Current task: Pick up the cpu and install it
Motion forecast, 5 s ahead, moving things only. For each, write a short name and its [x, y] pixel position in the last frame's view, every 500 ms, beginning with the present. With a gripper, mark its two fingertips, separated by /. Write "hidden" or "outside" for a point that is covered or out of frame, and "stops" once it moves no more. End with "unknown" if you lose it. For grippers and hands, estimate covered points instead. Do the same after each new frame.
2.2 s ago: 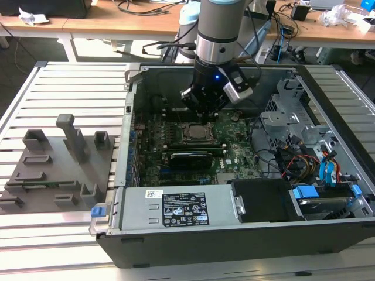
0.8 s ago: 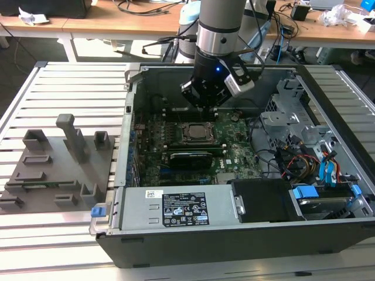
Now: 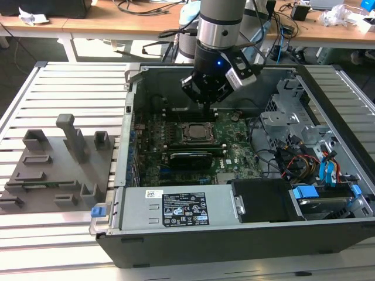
gripper: [203, 120]/[203, 120] [203, 117]/[203, 117] [203, 117]/[203, 117] [199, 117]/[199, 117] [196, 117]/[196, 117] [194, 117]/[194, 117] [192, 117]/[191, 117] [190, 117]/[190, 117] [189, 117]/[189, 117] [188, 117]/[188, 117] [182, 113]/[182, 113]

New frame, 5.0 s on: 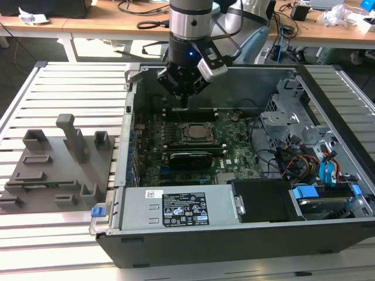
metal CPU socket lever: [178, 115] [178, 115] [178, 115] [178, 115] [178, 115] [179, 114] [181, 114] [183, 114] [186, 115] [189, 116] [192, 117]
gripper: [182, 113]/[182, 113] [175, 113]/[175, 113] [170, 111]/[170, 111] [169, 111]/[169, 111] [170, 112]/[170, 112] [173, 112]/[173, 112] [177, 112]/[177, 112] [179, 112]/[179, 112] [181, 112]/[180, 112] [182, 112]/[182, 112] [184, 112]/[184, 112]

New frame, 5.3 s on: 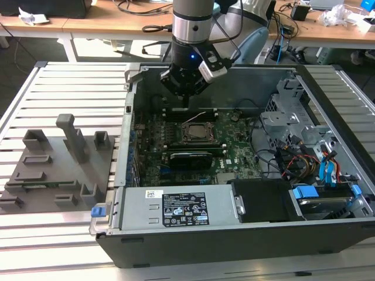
gripper: [184, 112]/[184, 112] [184, 112]/[184, 112] [184, 112]/[184, 112] [185, 114]/[185, 115] [186, 118]/[186, 118] [186, 120]/[186, 120] [186, 122]/[186, 122] [188, 122]/[188, 122] [190, 123]/[190, 123] [192, 124]/[192, 124] [194, 125]/[194, 125]

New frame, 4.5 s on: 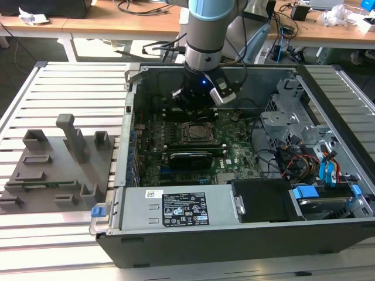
gripper: [192, 124]/[192, 124] [194, 125]/[194, 125] [197, 125]/[196, 125] [198, 125]/[198, 126] [199, 126]/[199, 126] [199, 126]/[199, 126] [200, 127]/[199, 127] [200, 127]/[200, 127] [202, 126]/[202, 126] stops

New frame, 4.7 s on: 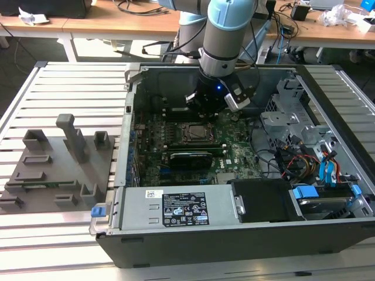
gripper: [203, 126]/[203, 126] [203, 124]/[203, 124] [204, 125]/[204, 125] [204, 129]/[204, 129] [205, 132]/[205, 132] [205, 134]/[205, 134] [206, 134]/[205, 134] [206, 132]/[206, 132] [205, 131]/[205, 131] [204, 129]/[204, 129] [202, 128]/[202, 128]

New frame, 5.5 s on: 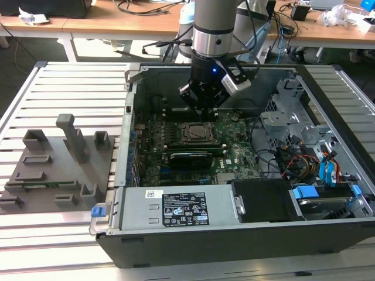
gripper: [201, 126]/[201, 126] [202, 124]/[201, 124] [202, 124]/[201, 124] [202, 124]/[201, 124] [202, 124]/[201, 124] [202, 127]/[202, 127] [203, 136]/[203, 136] [204, 139]/[203, 139] [202, 139]/[202, 139] [198, 141]/[198, 141] [193, 144]/[193, 144]

